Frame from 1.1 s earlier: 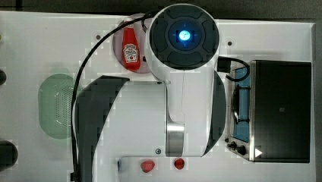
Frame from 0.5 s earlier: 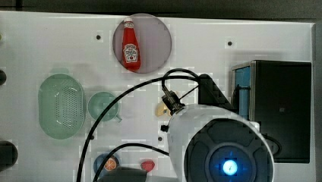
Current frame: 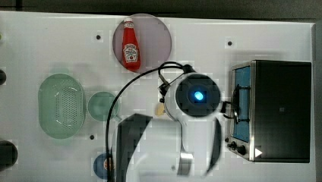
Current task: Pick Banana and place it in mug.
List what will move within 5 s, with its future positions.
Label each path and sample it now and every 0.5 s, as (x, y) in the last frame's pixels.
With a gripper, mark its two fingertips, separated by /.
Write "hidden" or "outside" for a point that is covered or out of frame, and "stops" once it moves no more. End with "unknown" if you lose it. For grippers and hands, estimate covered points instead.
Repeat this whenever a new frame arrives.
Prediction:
yellow peeled banana: (166, 106) hidden (166, 106) (166, 106) hidden hidden hidden (113, 121) (95, 123) hidden hidden
gripper: (184, 118)/(167, 97) (175, 127)/(157, 115) (179, 113)/(161, 103) (175, 115)/(163, 108) (173, 113)/(165, 109) (179, 106)/(169, 100) (161, 104)/(150, 99) (117, 117)/(104, 116) (87, 123)/(76, 121) (97, 118)/(86, 113) (108, 119)/(89, 110)

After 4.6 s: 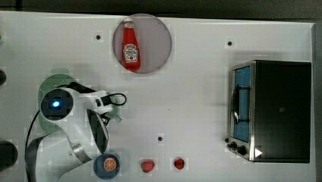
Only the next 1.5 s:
gripper: (103, 118)/(90, 112) (107, 122)/(86, 112) (121, 111)/(99, 97) (171, 106)/(149, 77)

